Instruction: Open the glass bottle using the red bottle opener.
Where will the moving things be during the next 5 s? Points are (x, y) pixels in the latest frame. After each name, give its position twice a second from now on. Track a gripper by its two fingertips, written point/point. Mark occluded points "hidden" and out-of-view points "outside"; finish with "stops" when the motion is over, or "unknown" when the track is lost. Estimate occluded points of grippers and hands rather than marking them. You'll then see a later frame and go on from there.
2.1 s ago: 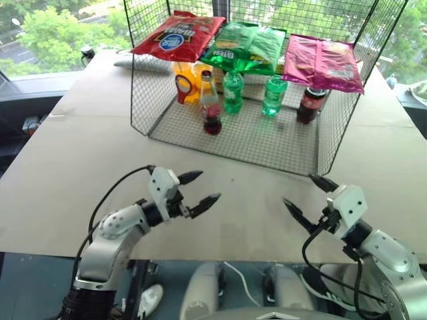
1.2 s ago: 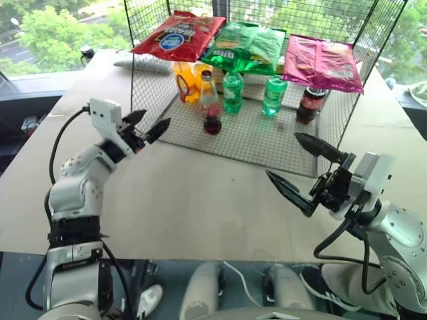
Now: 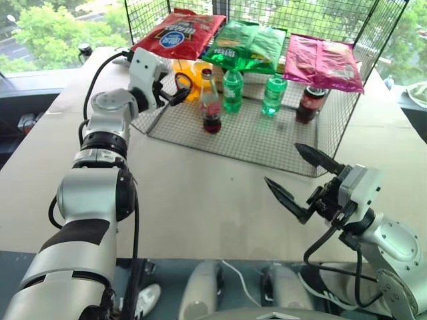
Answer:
red bottle opener: (183, 85) (183, 84) (183, 83) (185, 92) (165, 119) (198, 133) (229, 138) (253, 142) (252, 144) (263, 150) (282, 156)
left gripper: (167, 75)/(190, 89) (172, 77)/(187, 86) (179, 80)/(182, 83) (178, 91)/(181, 94) (157, 117)/(160, 120) (189, 129)/(193, 132) (220, 134)/(223, 137) (244, 138)/(247, 141) (242, 138)/(244, 142) (220, 128)/(230, 136) (189, 106)/(213, 118)
right gripper: (294, 143)/(264, 177) (295, 143)/(264, 177) (295, 142)/(264, 177) (293, 140)/(263, 174) (294, 149)/(267, 175) (275, 147)/(253, 167) (259, 148)/(240, 161) (245, 150)/(232, 157) (241, 156)/(237, 159) (252, 160)/(248, 163) (272, 164)/(268, 166)

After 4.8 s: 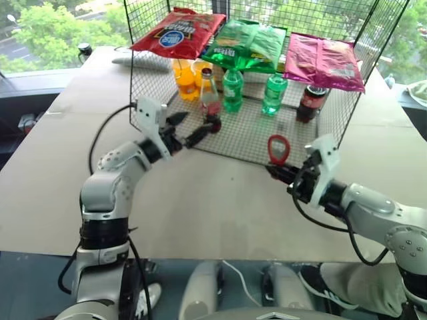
red bottle opener: (278, 156) (287, 155) (294, 160) (294, 161) (295, 149) (296, 143) (296, 146) (288, 145) (280, 143) (269, 146) (265, 147)
glass cola bottle: (210, 105) (210, 105) (210, 105) (210, 105) (211, 104) (213, 104) (220, 108) (228, 130) (235, 156) (240, 170) (240, 170)
red bottle cap: (206, 73) (206, 73) (206, 73) (206, 73) (208, 71) (210, 71) (213, 73) (223, 98) (234, 128) (241, 143) (242, 143)
left gripper: (188, 112)/(213, 124) (190, 98)/(213, 110) (195, 91)/(218, 103) (201, 91)/(223, 103) (203, 91)/(226, 104) (208, 92)/(225, 101) (217, 95)/(231, 108) (226, 116)/(239, 132) (234, 141)/(246, 160) (236, 152)/(247, 180) (236, 150)/(247, 179)
right gripper: (268, 165)/(265, 167) (277, 163)/(273, 165) (282, 167)/(279, 169) (283, 168)/(279, 170) (280, 155)/(277, 158) (279, 148)/(276, 151) (279, 151)/(276, 154) (278, 147)/(275, 150) (276, 140)/(273, 145) (270, 139)/(267, 145) (266, 140)/(263, 146)

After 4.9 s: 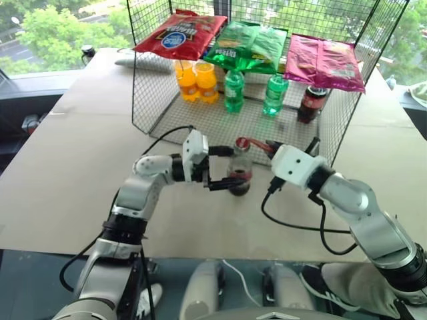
red bottle opener: (266, 147) (265, 145) (267, 142) (263, 142) (261, 141) (259, 141) (255, 142) (258, 138) (257, 137) (258, 127) (276, 130)
red bottle cap: (242, 143) (242, 142) (244, 142) (245, 141) (244, 140) (244, 139) (245, 139) (249, 139) (250, 138) hidden (185, 292)
left gripper: (235, 151)/(246, 181) (240, 143)/(251, 173) (242, 146)/(252, 170) (243, 148)/(253, 169) (242, 148)/(252, 168) (242, 147)/(252, 167) (243, 147)/(253, 167) (245, 146)/(255, 166) (244, 144)/(256, 163) (244, 143)/(254, 161) (245, 144)/(252, 161)
right gripper: (266, 141)/(264, 146) (266, 138)/(263, 144) (267, 136)/(264, 142) (263, 136)/(261, 141) (263, 133)/(261, 138) (263, 131)/(261, 136) (259, 131)/(257, 136) (262, 124)/(261, 130) (260, 121)/(259, 127) (260, 116)/(258, 122) (273, 127)/(269, 134)

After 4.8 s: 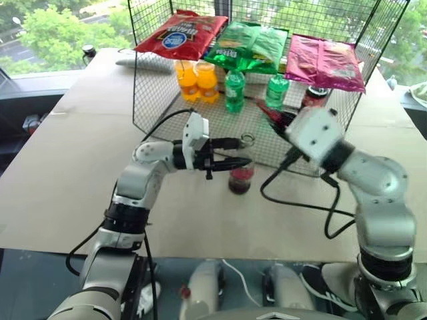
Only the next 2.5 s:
red bottle opener: (274, 116) (279, 151) (284, 187) (279, 191) stops
left gripper: (246, 143)/(252, 161) (244, 144)/(252, 162) (243, 145)/(252, 163) (242, 146)/(251, 164) (239, 146)/(248, 171) (236, 146)/(244, 180)
right gripper: (272, 110)/(269, 118) (273, 153)/(270, 159) (275, 196)/(271, 199) (282, 192)/(270, 200) (299, 177)/(278, 190) (298, 169)/(277, 184)

